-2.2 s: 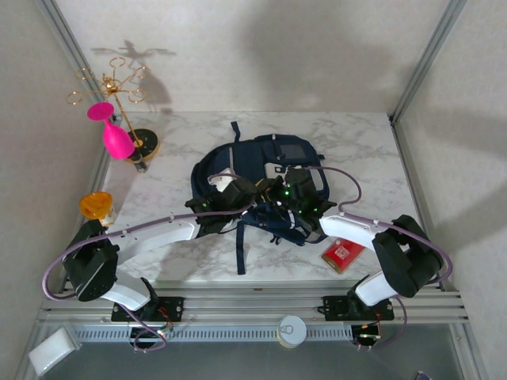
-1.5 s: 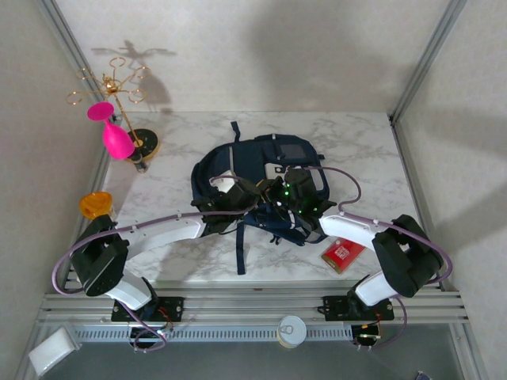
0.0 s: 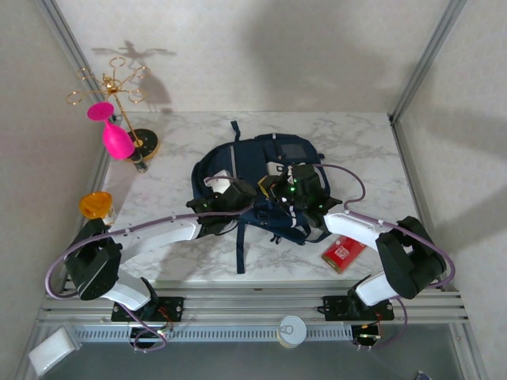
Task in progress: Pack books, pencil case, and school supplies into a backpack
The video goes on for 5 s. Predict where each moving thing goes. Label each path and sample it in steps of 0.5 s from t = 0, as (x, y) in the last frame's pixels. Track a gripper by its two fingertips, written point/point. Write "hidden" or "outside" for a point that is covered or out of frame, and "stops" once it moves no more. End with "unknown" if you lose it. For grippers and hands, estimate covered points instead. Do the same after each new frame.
navy blue backpack: (263, 186) (264, 185) (264, 184) (264, 182) (265, 180) (265, 180) (265, 180) (265, 180) (265, 179) (265, 178) (266, 173)
left gripper: (254, 198)/(256, 203) (242, 198)/(244, 203) (242, 196)/(244, 201) (257, 192)/(258, 197) (254, 191)/(256, 196) (244, 190)/(245, 195) (247, 188)/(249, 193) (245, 185)/(247, 191) (239, 186)/(241, 191) (233, 186)/(236, 191) (237, 187)/(240, 192)
right gripper: (258, 183)/(261, 188) (259, 182)/(262, 187) (260, 181)/(263, 186) (260, 180)/(263, 185) (261, 179)/(264, 183) (261, 178)/(264, 182) (261, 177)/(264, 181) (261, 176)/(264, 181) (261, 175)/(265, 180) stops

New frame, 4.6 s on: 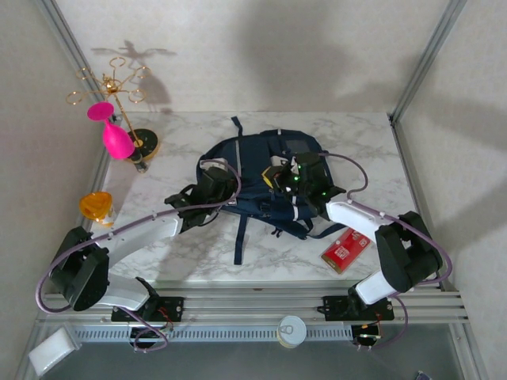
navy blue backpack: (265, 178) (266, 171) (267, 164) (269, 158) stops
left gripper: (231, 186)/(234, 191) (239, 188)/(242, 192) (247, 189)/(249, 194) (254, 191)/(257, 196) (263, 185)/(265, 190) (271, 180)/(274, 185) (278, 176)/(280, 180) (263, 187)/(266, 192) (257, 199)/(260, 204) (246, 191)/(248, 195) (243, 184)/(245, 188)
right gripper: (262, 173)/(265, 178) (263, 171)/(266, 176) (264, 169)/(267, 174) (265, 167)/(269, 173) (268, 166)/(271, 172) (271, 165)/(274, 171) (274, 165)/(276, 170) (278, 170)/(281, 174) (277, 165)/(280, 169) stops

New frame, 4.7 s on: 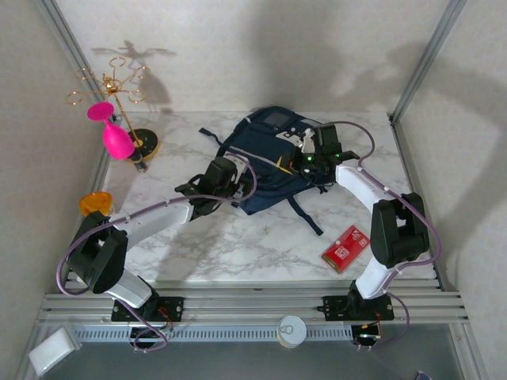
navy blue backpack: (269, 158) (268, 159) (268, 159) (265, 163) (261, 167) (260, 170) (264, 170) (267, 170) (268, 172) (267, 175) (267, 178)
left gripper: (240, 185)/(242, 190) (245, 182)/(247, 187) (250, 179)/(252, 184) (258, 185)/(260, 190) (267, 193)/(269, 197) (267, 196)/(269, 201) (254, 194)/(255, 199) (243, 193)/(245, 198) (238, 196)/(239, 200) (230, 193)/(232, 197) (225, 187)/(227, 192)
right gripper: (276, 163)/(280, 167) (274, 163)/(277, 167) (272, 164)/(275, 168) (272, 166)/(276, 171) (273, 169)/(277, 174) (274, 169)/(279, 176) (276, 167)/(284, 176) (272, 167)/(281, 176) (262, 170)/(267, 176) (263, 173)/(266, 177) (275, 178)/(282, 184)

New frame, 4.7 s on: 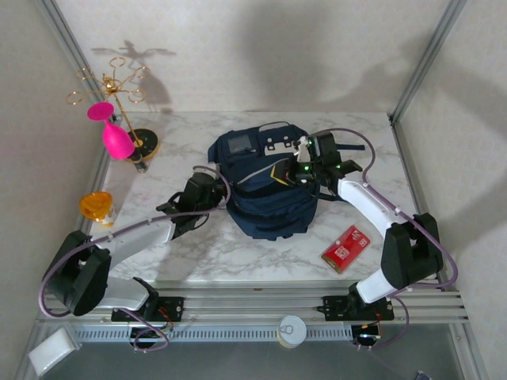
red flat packet: (345, 249) (345, 249) (345, 249) (345, 249) (332, 247) (329, 247) (328, 250) (326, 249) (325, 246) (323, 243) (323, 235)
left gripper: (226, 188)/(227, 192) (224, 186)/(227, 192) (289, 216)/(288, 228) (325, 234)/(322, 244) (319, 233)/(318, 242) (320, 230)/(319, 238) (323, 228)/(321, 236) (322, 228)/(320, 236) (322, 228)/(321, 236) (323, 228)/(321, 236) (317, 224)/(315, 231)
right gripper: (271, 173)/(273, 177) (278, 181)/(287, 189) (337, 199)/(352, 224) (350, 217)/(364, 249) (333, 211)/(348, 239) (329, 216)/(347, 243) (327, 226)/(344, 251) (327, 230)/(340, 250) (327, 232)/(337, 247) (328, 235)/(334, 244) (330, 232)/(333, 236)

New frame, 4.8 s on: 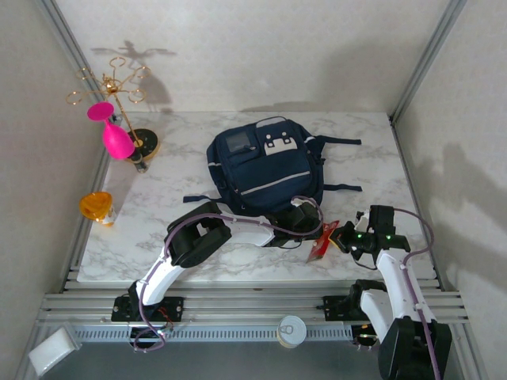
red flat packet: (322, 241) (325, 226) (327, 212) (328, 206) (326, 203) (308, 193) (299, 173) (295, 172) (293, 173) (291, 174) (290, 176)
left gripper: (323, 228)/(322, 236) (307, 217)/(306, 224) (292, 206)/(290, 213) (285, 196)/(284, 202) (282, 185)/(282, 191) (288, 165)/(288, 170) (295, 163)/(296, 168) (294, 161)/(294, 165) (291, 161)/(292, 168) (288, 166)/(289, 179) (282, 171)/(282, 189)
right gripper: (329, 237)/(332, 241) (331, 224)/(335, 228) (334, 211)/(337, 215) (335, 205)/(339, 209) (334, 203)/(337, 207) (318, 189)/(320, 194) (302, 172)/(304, 177) (306, 170)/(307, 177) (310, 171)/(311, 180) (311, 175)/(316, 185) (310, 179)/(317, 190)

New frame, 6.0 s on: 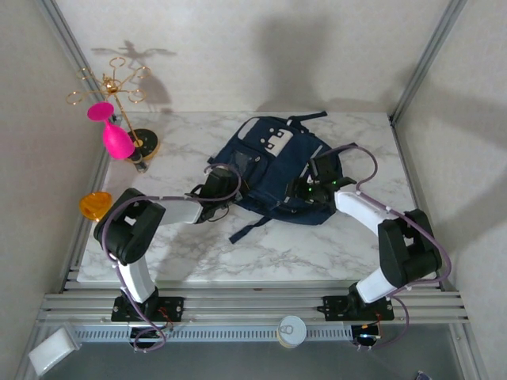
left gripper: (244, 181)/(243, 196) (253, 181)/(248, 199) (256, 180)/(252, 199) (259, 178)/(255, 197) (259, 175)/(256, 194) (261, 175)/(258, 195) (264, 177)/(261, 197) (275, 174)/(271, 196) (272, 178)/(268, 197) (262, 174)/(257, 195) (256, 170)/(250, 192)
right gripper: (286, 189)/(289, 195) (290, 191)/(292, 199) (275, 205)/(278, 210) (272, 207)/(276, 212) (274, 207)/(278, 211) (281, 208)/(285, 213) (289, 210)/(293, 214) (291, 211)/(295, 215) (290, 212)/(294, 216) (285, 211)/(289, 215) (282, 209)/(286, 213)

